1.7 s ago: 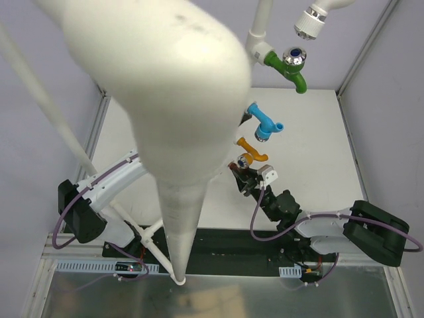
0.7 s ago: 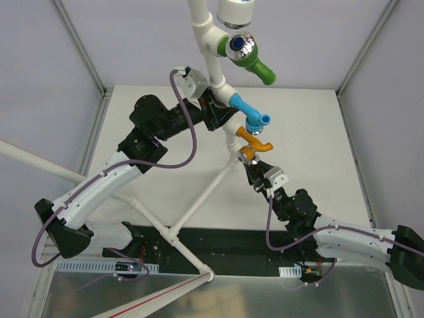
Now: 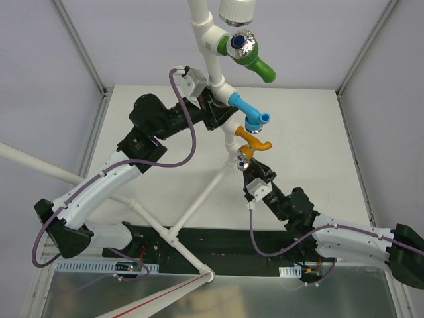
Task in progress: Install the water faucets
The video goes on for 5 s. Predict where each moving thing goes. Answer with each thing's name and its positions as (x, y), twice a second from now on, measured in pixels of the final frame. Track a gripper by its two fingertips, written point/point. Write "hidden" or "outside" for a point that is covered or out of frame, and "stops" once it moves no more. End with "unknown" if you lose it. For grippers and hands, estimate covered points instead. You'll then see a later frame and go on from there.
brown faucet: (246, 165) (244, 166) (245, 164) (248, 161) (255, 159) (254, 155) (249, 156) (243, 160) (237, 163) (236, 163) (232, 168)
white pipe frame with colored faucets: (175, 162) (174, 162) (172, 162) (172, 163) (171, 162) (169, 161) (165, 160) (162, 158) stops
robot's left gripper: (239, 98)/(243, 105) (237, 98)/(242, 105) (235, 98)/(240, 105) (234, 97)/(238, 104) (235, 97)/(239, 104) (232, 93)/(237, 101) (228, 91)/(233, 99) (227, 93)/(232, 100) (227, 94)/(232, 101) (225, 90)/(230, 97) (230, 97)/(235, 104)
robot's right gripper: (241, 161)/(247, 156) (239, 162)/(243, 157) (237, 161)/(243, 155) (237, 158)/(243, 154) (244, 155)/(247, 155) (244, 150)/(247, 151) (238, 152)/(244, 150) (232, 158)/(237, 153) (234, 160)/(237, 154) (235, 155)/(238, 149) (226, 164)/(229, 159)

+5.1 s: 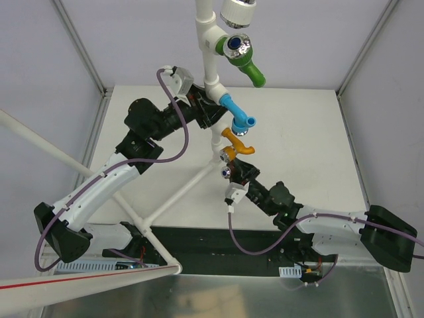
brown faucet: (231, 170) (231, 170) (231, 172) (231, 173) (232, 173) (237, 171) (242, 169) (246, 168) (254, 170) (255, 172) (256, 179)
white pipe frame with colored faucets: (163, 156) (164, 156) (164, 156) (163, 155) (162, 154) (161, 155) (160, 156) (159, 157) (162, 160) (164, 162) (164, 164)
robot's left gripper: (230, 97)/(235, 103) (231, 96)/(236, 103) (232, 102)/(237, 109) (232, 102)/(237, 109) (233, 103)/(237, 110) (232, 102)/(237, 109) (230, 98)/(235, 106) (230, 97)/(234, 104) (233, 100)/(237, 108) (234, 103)/(238, 111) (237, 107)/(240, 115)
robot's right gripper: (226, 164)/(230, 159) (224, 164)/(229, 159) (219, 169)/(226, 165) (219, 170)/(225, 167) (219, 171)/(225, 170) (223, 166)/(227, 168) (228, 163)/(230, 165) (232, 160)/(232, 163) (242, 162)/(241, 166) (252, 159)/(248, 166) (259, 161)/(258, 167)

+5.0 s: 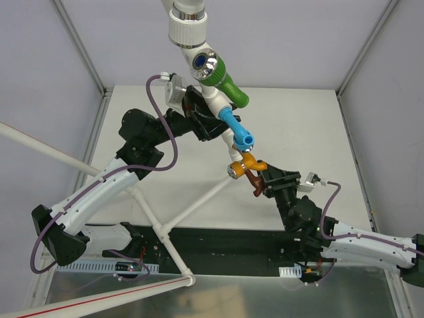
brown faucet: (256, 180) (258, 182) (262, 184) (264, 186) (265, 188) (263, 187) (264, 187) (264, 187) (263, 184) (261, 181) (260, 179)
white pipe frame with colored faucets: (164, 164) (166, 164) (171, 162) (182, 156) (195, 149) (190, 146) (190, 146) (190, 145) (190, 143) (191, 141) (191, 139)
robot's left gripper: (237, 107)/(240, 116) (241, 108)/(244, 117) (247, 111)/(250, 118) (248, 127)/(250, 130) (241, 158)/(241, 159) (237, 157)/(237, 158) (242, 148)/(244, 153) (257, 143)/(260, 151) (264, 145)/(266, 150) (262, 143)/(263, 149) (258, 140)/(259, 146)
robot's right gripper: (259, 161)/(258, 167) (261, 163)/(260, 169) (265, 166)/(264, 173) (271, 174)/(276, 182) (271, 176)/(278, 184) (271, 174)/(282, 183) (282, 173)/(298, 179) (282, 175)/(301, 177) (267, 181)/(289, 173) (273, 189)/(290, 172) (261, 196)/(269, 178)

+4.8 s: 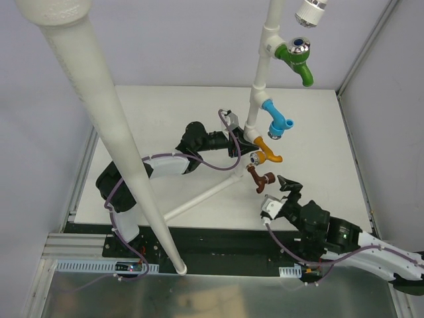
brown faucet: (260, 179) (260, 178) (258, 178) (258, 179) (253, 181) stops
robot's left gripper: (258, 140)/(259, 145) (257, 140)/(259, 145) (257, 139)/(258, 144) (257, 140)/(258, 145) (256, 140)/(257, 145) (255, 141)/(256, 147) (251, 140)/(253, 150) (245, 131)/(249, 147) (237, 102)/(244, 123) (254, 58)/(263, 82) (282, 69)/(283, 75)
robot's right gripper: (266, 195)/(277, 177) (256, 191)/(263, 175) (255, 179)/(257, 176) (256, 180)/(262, 177) (254, 178)/(258, 178) (256, 179)/(259, 180) stops

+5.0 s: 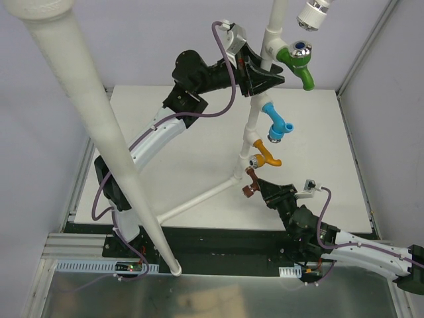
brown faucet: (253, 184) (253, 184) (252, 184) (252, 184) (252, 184) (249, 181) (246, 178) (245, 179) (244, 180) stops
white pipe frame with colored faucets: (189, 140) (187, 140) (184, 140) (182, 140) (181, 140) (182, 139) (183, 138) (182, 139) (179, 139) (182, 137) (177, 138)
robot's left gripper: (282, 69)/(284, 75) (280, 70)/(282, 77) (279, 71)/(281, 78) (278, 72)/(280, 79) (277, 71)/(279, 78) (274, 71)/(276, 78) (269, 67)/(271, 74) (269, 69)/(271, 76) (268, 68)/(269, 75) (265, 66)/(267, 73) (264, 66)/(266, 73)
robot's right gripper: (258, 180)/(260, 182) (259, 179)/(258, 182) (277, 173)/(274, 183) (270, 180)/(290, 175) (260, 201)/(270, 181) (252, 195)/(253, 180) (246, 182)/(246, 182) (241, 190)/(253, 176) (246, 194)/(248, 180) (234, 182)/(235, 175) (230, 181)/(239, 171)

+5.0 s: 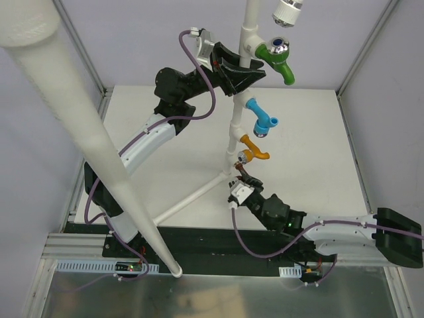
brown faucet: (242, 177) (249, 176) (250, 179) (251, 182) (251, 182) (249, 179) (246, 172) (246, 172) (246, 172) (244, 174) (243, 176)
white pipe frame with colored faucets: (177, 138) (174, 139) (174, 141) (173, 142) (173, 142) (172, 139) (170, 134) stops
robot's left gripper: (264, 66)/(266, 73) (264, 67)/(265, 74) (266, 70)/(267, 77) (266, 70)/(267, 77) (265, 70)/(266, 77) (263, 69)/(264, 76) (255, 62)/(257, 69) (255, 62)/(256, 69) (255, 62)/(256, 69) (252, 61)/(253, 67) (255, 64)/(256, 71)
robot's right gripper: (231, 181)/(240, 171) (246, 169)/(253, 171) (257, 169)/(258, 177) (259, 170)/(258, 179) (259, 172)/(258, 179) (260, 171)/(260, 184) (268, 178)/(287, 181) (255, 196)/(262, 177) (245, 191)/(245, 174) (241, 174)/(243, 170) (243, 178)/(247, 177)

